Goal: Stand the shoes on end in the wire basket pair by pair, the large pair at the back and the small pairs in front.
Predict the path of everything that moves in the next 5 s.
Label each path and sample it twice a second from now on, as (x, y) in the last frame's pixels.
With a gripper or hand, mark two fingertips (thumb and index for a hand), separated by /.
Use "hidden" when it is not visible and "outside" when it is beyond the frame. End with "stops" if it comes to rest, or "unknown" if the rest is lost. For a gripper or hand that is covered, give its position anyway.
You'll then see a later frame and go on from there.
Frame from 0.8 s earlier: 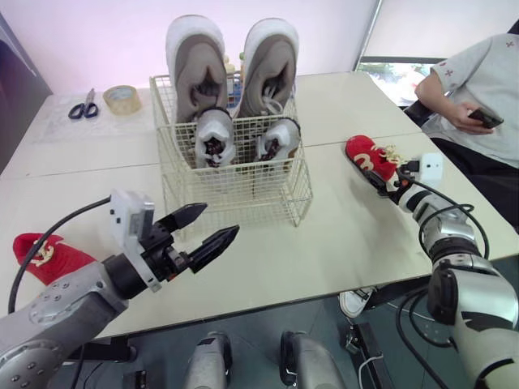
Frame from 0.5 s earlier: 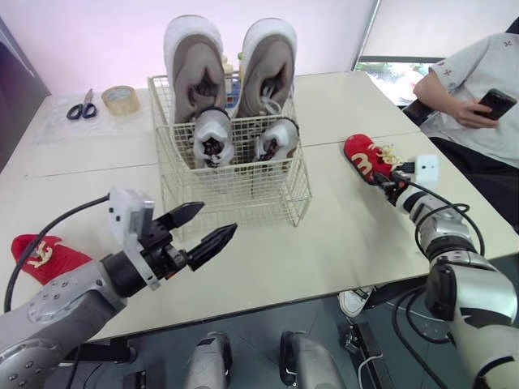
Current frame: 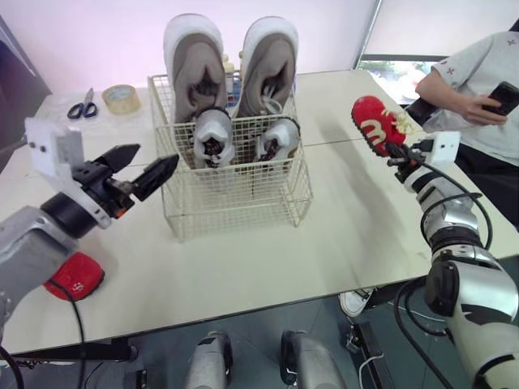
small red shoe: (379, 126) hidden hidden hidden (201, 18) hidden (158, 5) (154, 8) (283, 62) (298, 152) (287, 163)
left gripper: (140, 145)/(178, 156) (114, 39)/(132, 37) (109, 24)/(131, 23) (104, 9)/(130, 9) (83, 0)/(108, 0) (36, 0)/(53, 0) (114, 0)/(107, 0) (112, 3)/(107, 0) (165, 114)/(185, 116) (181, 188)/(202, 195) (174, 183)/(194, 189)
right gripper: (394, 141)/(385, 143) (422, 0)/(414, 0) (359, 6)/(351, 13) (296, 12)/(289, 26) (264, 12)/(258, 24) (280, 0)/(273, 0) (232, 0)/(225, 0) (234, 0)/(227, 0) (324, 28)/(319, 39) (322, 110)/(320, 129) (309, 116)/(308, 148)
human hand: (500, 104)/(507, 119) outside outside outside (509, 98)/(515, 116) (505, 99)/(510, 116) (505, 100)/(511, 118) (508, 102)/(514, 119) outside (504, 96)/(512, 114) (505, 95)/(511, 113)

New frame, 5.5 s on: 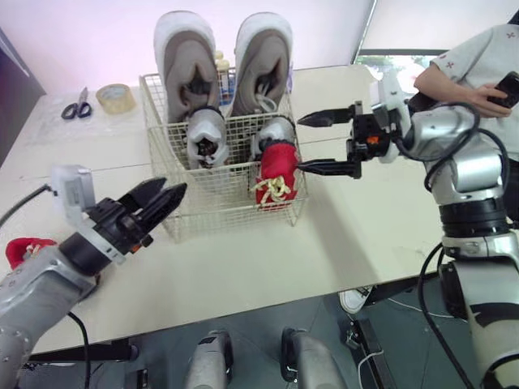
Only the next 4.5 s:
small red shoe: (277, 175) (276, 175) (278, 176) (269, 175) (263, 174) stops
small red shoe: (51, 271) (48, 275) (49, 275) (40, 281) (36, 285) (15, 227) (81, 143) (146, 133) (166, 165) (169, 187)
black smartphone: (506, 90) hidden (500, 89) (484, 86) (477, 85) (475, 85) (474, 86) stops
left gripper: (166, 178)/(187, 184) outside outside (8, 250)/(18, 259) (19, 258)/(29, 263) outside (104, 88)/(114, 91) (121, 110)/(130, 112) (149, 147)/(155, 148) (136, 177)/(161, 180)
right gripper: (297, 122)/(296, 166) (328, 48)/(332, 86) (273, 164)/(300, 217) (280, 186)/(308, 239) (280, 186)/(304, 237) (280, 173)/(300, 220) (287, 154)/(297, 196) (292, 147)/(297, 183) stops
human hand: (506, 95)/(511, 112) outside (496, 93)/(501, 109) (480, 90)/(484, 105) (473, 89)/(478, 105) (471, 89)/(475, 105) (470, 91)/(474, 106) stops

